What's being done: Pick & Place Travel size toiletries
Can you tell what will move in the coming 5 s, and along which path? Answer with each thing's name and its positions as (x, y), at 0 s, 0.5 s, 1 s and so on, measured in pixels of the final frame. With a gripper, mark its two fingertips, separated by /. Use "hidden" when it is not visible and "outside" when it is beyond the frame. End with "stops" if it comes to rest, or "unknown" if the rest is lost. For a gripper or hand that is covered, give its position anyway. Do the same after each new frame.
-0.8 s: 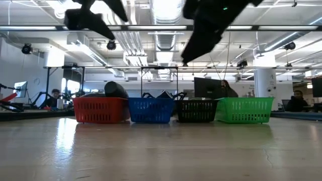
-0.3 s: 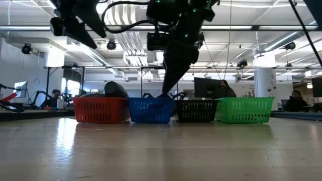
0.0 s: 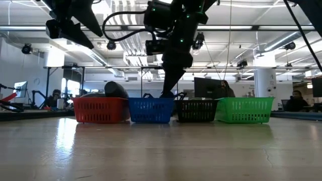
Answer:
dark toiletry package: (162, 103) (157, 113) stops
robot's left gripper: (93, 47)/(102, 35) (93, 46)/(103, 34) (100, 20)/(106, 3) outside (88, 15)/outside (84, 21)/outside (84, 21)/outside (84, 22)/outside (83, 20)/outside (76, 11)/outside (84, 55)/(79, 40)
robot's right gripper: (165, 93)/(165, 92) (164, 85)/(165, 84) (178, 37)/(180, 41) (215, 8)/(216, 18) outside/(239, 14) (251, 27)/(247, 44) (255, 5)/(246, 20) (248, 17)/(243, 27) (247, 18)/(243, 26) (247, 19)/(244, 25) (248, 17)/(246, 21)

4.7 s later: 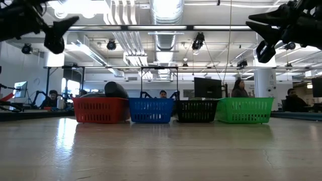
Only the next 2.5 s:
robot's left gripper: (79, 18)/outside (85, 57)/(83, 44) stops
robot's right gripper: (247, 19)/(244, 24) (251, 19)/(248, 24) (255, 33)/(251, 42) (256, 34)/(251, 46) stops

